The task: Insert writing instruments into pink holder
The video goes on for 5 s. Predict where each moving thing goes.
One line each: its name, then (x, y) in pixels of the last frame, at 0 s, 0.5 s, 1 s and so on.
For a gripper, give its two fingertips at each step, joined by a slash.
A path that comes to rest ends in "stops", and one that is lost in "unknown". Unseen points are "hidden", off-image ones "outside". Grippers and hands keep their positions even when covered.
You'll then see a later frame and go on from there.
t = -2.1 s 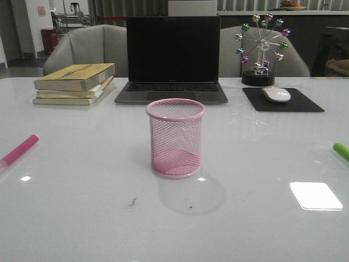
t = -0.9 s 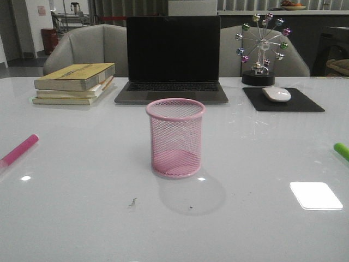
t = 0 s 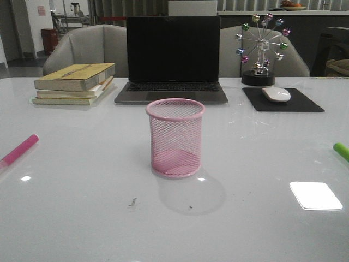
green marker pen: (344, 152) (344, 152) (344, 152) (344, 152) (344, 152) (343, 147) (324, 126) (220, 48) (177, 74) (172, 111) (171, 125)
robot's right gripper: outside outside outside (333, 145)/outside (334, 150)/outside (339, 155)/outside (309, 104)/(326, 104) outside (164, 43)/(180, 42) (169, 68)/(192, 66) (285, 10)/(315, 10)

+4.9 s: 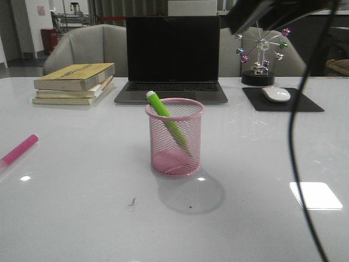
pink marker pen: (18, 152) (18, 152) (18, 152) (18, 152) (18, 152) (18, 152) (16, 153) (16, 129) (53, 49) (141, 25) (170, 95)
robot's left gripper: outside outside outside outside (2, 127)/(31, 129) (17, 141)/(43, 143) (23, 143)/(38, 145) (26, 134)/(37, 135) (66, 9)/(78, 9) outside (180, 81)/(190, 83)
robot's right gripper: (246, 18)/(275, 17) outside outside stops

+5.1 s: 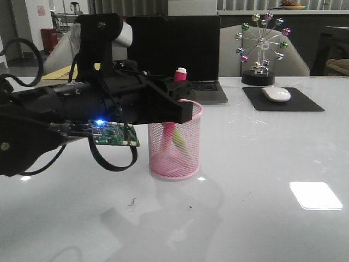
pink marker pen: (172, 115) (179, 122) (184, 127) stops
robot's left gripper: (180, 88)/(190, 90) (180, 64)/(201, 66) outside outside outside outside outside outside outside stops

